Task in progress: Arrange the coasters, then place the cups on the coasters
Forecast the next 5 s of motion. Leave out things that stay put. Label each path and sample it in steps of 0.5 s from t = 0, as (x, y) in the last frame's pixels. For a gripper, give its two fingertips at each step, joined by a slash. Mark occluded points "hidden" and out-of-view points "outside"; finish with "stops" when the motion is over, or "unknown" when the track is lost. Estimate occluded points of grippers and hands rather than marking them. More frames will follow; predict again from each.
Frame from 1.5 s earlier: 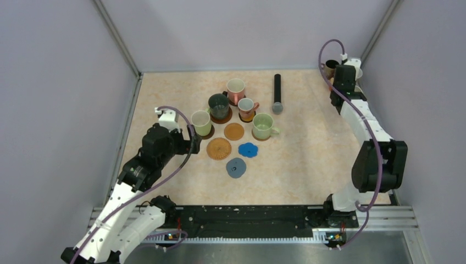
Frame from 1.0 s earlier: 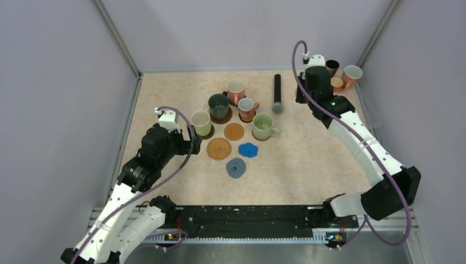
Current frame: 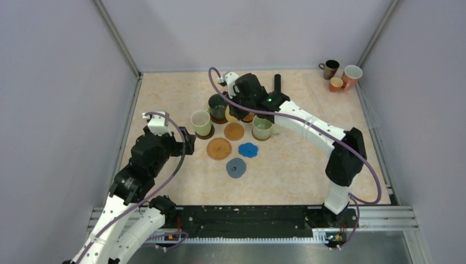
yellow mug: (235, 112) (235, 116) (234, 120) (234, 123) stops
robot's left gripper: (172, 135)/(194, 135) (157, 136)/(180, 132) (156, 137)/(179, 132) (156, 137)/(179, 132) (156, 137)/(179, 132) (159, 135)/(182, 132) (166, 137)/(188, 136) (159, 138)/(183, 137) (167, 140)/(190, 140) (168, 141)/(190, 141) (162, 142)/(185, 141)
robot's right gripper: (231, 113)/(231, 112) (228, 122)/(228, 121) (226, 126)/(227, 125) (227, 128)/(227, 127) (223, 126)/(227, 123) (221, 115)/(230, 108) (256, 86)/(269, 79) (276, 77)/(291, 73) (274, 84)/(287, 84) (279, 58)/(292, 60) (309, 62)/(322, 64)

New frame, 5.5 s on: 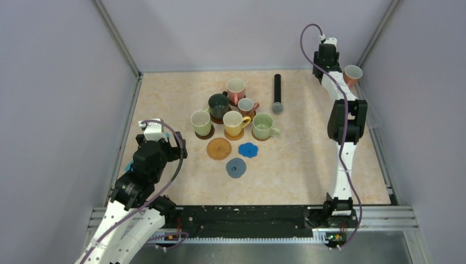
small dark brown mug: hidden hidden (327, 71) (326, 71) (323, 71) (317, 74) (291, 94) (259, 118) (235, 136) hidden hidden
robot's left gripper: (160, 142)/(184, 140) (160, 142)/(183, 140) (158, 142)/(182, 140) (159, 143)/(183, 140) (158, 142)/(182, 140) (159, 142)/(183, 140) (162, 142)/(185, 141) (160, 142)/(183, 140) (155, 142)/(179, 139) (147, 144)/(171, 138) (151, 143)/(175, 139)
robot's right gripper: (320, 69)/(330, 70) (322, 62)/(332, 62) (321, 67)/(329, 67) (323, 67)/(323, 67) (319, 66)/(319, 66) (318, 63)/(319, 63) (297, 84)/(297, 84) (256, 102)/(257, 102) (228, 137)/(228, 137) (224, 145)/(224, 145) (234, 144)/(234, 144)

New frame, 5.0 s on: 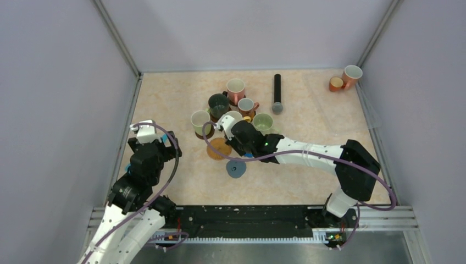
robot's right gripper: (234, 143)/(234, 143) (238, 140)/(238, 139) (240, 138)/(241, 137) (241, 139)/(241, 139) (242, 141)/(243, 141) (240, 143)/(244, 140) (242, 128)/(249, 124) (295, 84)/(305, 83) (320, 74)/(330, 73) (327, 76)/(335, 76) (327, 81)/(332, 81)

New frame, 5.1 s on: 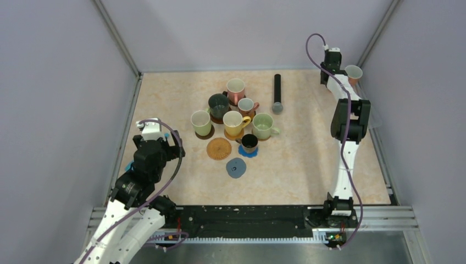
small orange cup: hidden (333, 84) (324, 76) (295, 65) hidden hidden hidden hidden hidden hidden hidden
robot's left gripper: (156, 143)/(180, 139) (156, 142)/(180, 139) (156, 142)/(180, 140) (156, 142)/(180, 140) (155, 143)/(179, 140) (150, 144)/(174, 139) (143, 145)/(167, 138) stops
robot's right gripper: (327, 81)/(332, 81) (325, 81)/(326, 81) (322, 73)/(323, 73) (287, 62)/(287, 62) (254, 76)/(255, 76) (230, 98)/(230, 98) (217, 134)/(217, 133) (214, 150)/(214, 149) (217, 153)/(216, 152) (215, 147)/(215, 147) (218, 148)/(218, 148)

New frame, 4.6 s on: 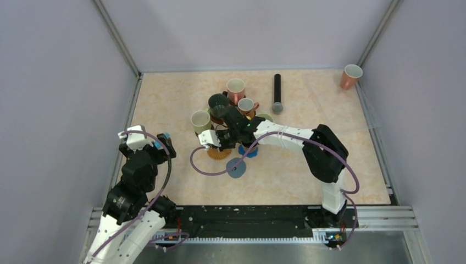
robot's right gripper: (216, 147)/(216, 147) (218, 148)/(218, 147) (218, 149)/(218, 148) (218, 151)/(218, 149) (217, 152)/(216, 139) (235, 97)/(244, 83) (302, 62)/(319, 56) (325, 58)/(342, 56) (337, 64)/(352, 63) (335, 71)/(347, 70) (336, 75)/(342, 75)

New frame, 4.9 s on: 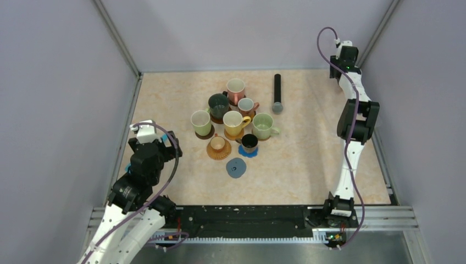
tall salmon mug: (351, 77) (348, 78) (345, 77) (330, 81) (295, 95) (254, 131) (246, 161) (242, 159) stops
robot's right gripper: (335, 74)/(344, 74) (339, 77)/(339, 77) (338, 74)/(339, 74) (324, 76)/(324, 76) (290, 92)/(291, 92) (249, 132)/(250, 131) (239, 169)/(238, 168) (234, 168)/(234, 167) stops

